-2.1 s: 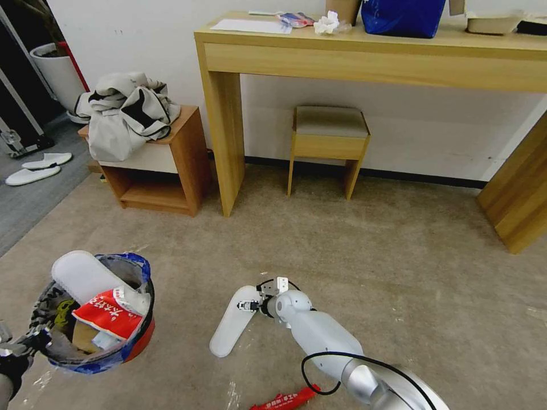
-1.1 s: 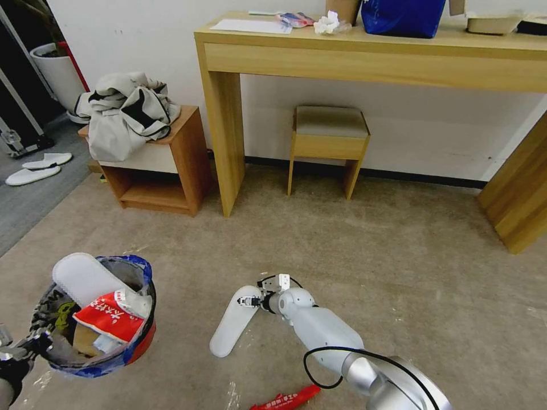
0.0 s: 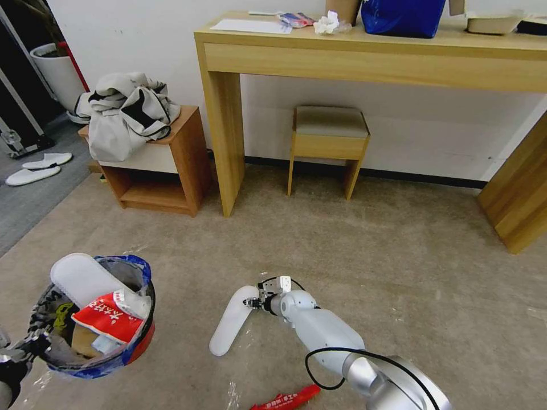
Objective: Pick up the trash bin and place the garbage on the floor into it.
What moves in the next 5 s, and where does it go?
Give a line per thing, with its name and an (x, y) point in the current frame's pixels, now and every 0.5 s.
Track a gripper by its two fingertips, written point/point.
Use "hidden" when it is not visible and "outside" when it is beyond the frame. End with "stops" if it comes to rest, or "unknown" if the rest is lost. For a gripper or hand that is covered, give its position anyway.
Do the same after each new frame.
red trash bin with blue liner: (93, 317) (94, 317) (96, 318) (100, 319) (104, 319) (110, 320) (116, 319) stops
white slipper: (233, 319) (234, 321) (232, 315) (224, 300) (223, 274) (212, 221) (164, 200) (123, 221) (119, 259) (120, 276) (123, 284)
robot's left gripper: (51, 322)/(52, 321) (53, 322)/(53, 322) (52, 323)/(52, 323) (54, 324)/(54, 324) (63, 323)/(63, 323) (71, 324)/(71, 324) (77, 321)/(77, 321) stops
robot's right gripper: (256, 300)/(246, 300) (253, 302)/(253, 302) (249, 301)/(249, 301) (222, 285)/(222, 285) (236, 256)/(236, 256) (232, 207)/(232, 207) (180, 165)/(180, 165) (135, 213)/(135, 213) (135, 247)/(135, 247) (134, 265)/(133, 265) (138, 272)/(138, 272)

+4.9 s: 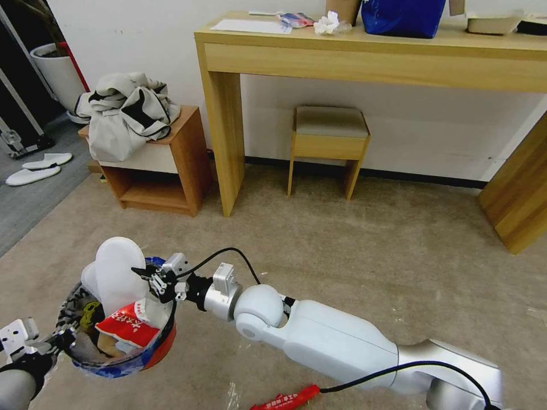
red trash bin with blue liner: (119, 317) (119, 319) (118, 319) (118, 320) (118, 320) (118, 320) (117, 320) (114, 321) (114, 323) stops
white slipper: (121, 281) (125, 291) (124, 294) (123, 290) (120, 286) (119, 287) (118, 286) (117, 286) (117, 288) (116, 291) (116, 293)
robot's left gripper: (78, 318)/(79, 318) (78, 319)/(79, 319) (79, 320)/(79, 319) (79, 320)/(79, 320) (78, 322)/(79, 322) (78, 322)/(78, 322) (77, 322)/(77, 322) (75, 322)/(75, 322) (75, 326)/(75, 326) (74, 328)/(75, 328) (74, 331)/(75, 331)
robot's right gripper: (137, 269)/(137, 269) (144, 286)/(144, 286) (141, 287)/(141, 287) (146, 273)/(136, 284) (156, 258)/(129, 289) (166, 240)/(136, 271) (182, 215)/(151, 242) (238, 170)/(210, 195) (254, 210)/(245, 248) (272, 270)/(286, 306) (297, 297)/(316, 331)

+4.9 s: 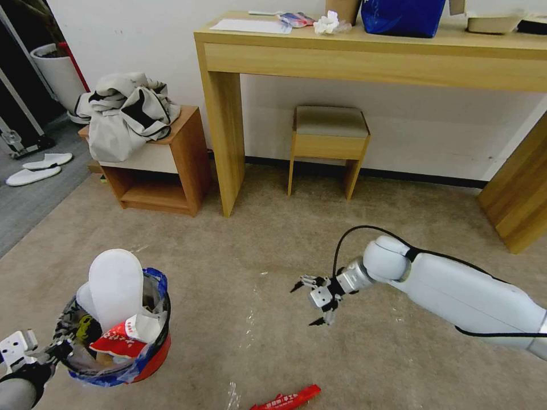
robot's right gripper: (293, 291)/(311, 324) (307, 321)/(328, 358) (304, 333)/(325, 370) (300, 335)/(317, 372) (290, 337)/(307, 373) (282, 345)/(297, 382) (285, 349)/(299, 386) (287, 353)/(300, 391) (289, 357)/(302, 396) stops

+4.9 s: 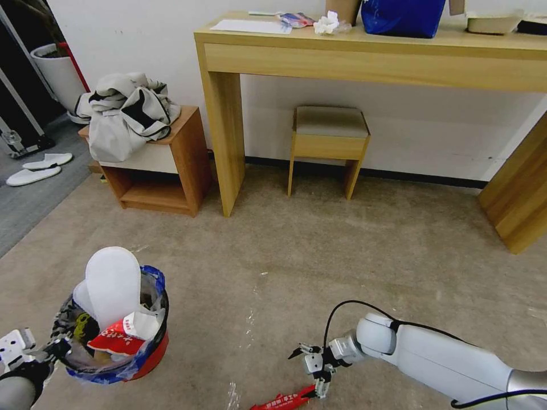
robot's right gripper: (291, 357)/(303, 395) (294, 359)/(305, 397) (295, 361)/(306, 399) (298, 361)/(308, 398) (299, 361)/(308, 397) (299, 362)/(308, 399) (298, 364)/(307, 401) (299, 364)/(308, 400) (299, 362)/(308, 397) (300, 371)/(303, 387) (300, 373)/(302, 381)

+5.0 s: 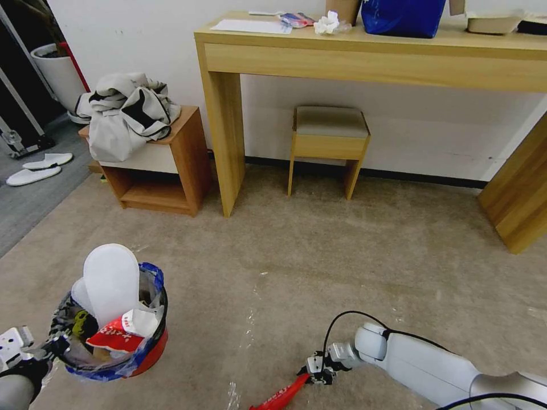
red plastic wrapper: (281, 397) (280, 396) (281, 395) (283, 377) (286, 359) (288, 341) (278, 301) (267, 261) (243, 226) (191, 224) (146, 255)
robot's right gripper: (300, 373)/(302, 381) (301, 376)/(301, 376) (301, 375)/(301, 375) (310, 361)/(311, 361) (307, 336)/(307, 337) (301, 313)/(301, 313) (295, 285)/(295, 285) (288, 237)/(288, 237) (256, 199)/(256, 199) (207, 192)/(207, 192) (157, 221)/(157, 222)

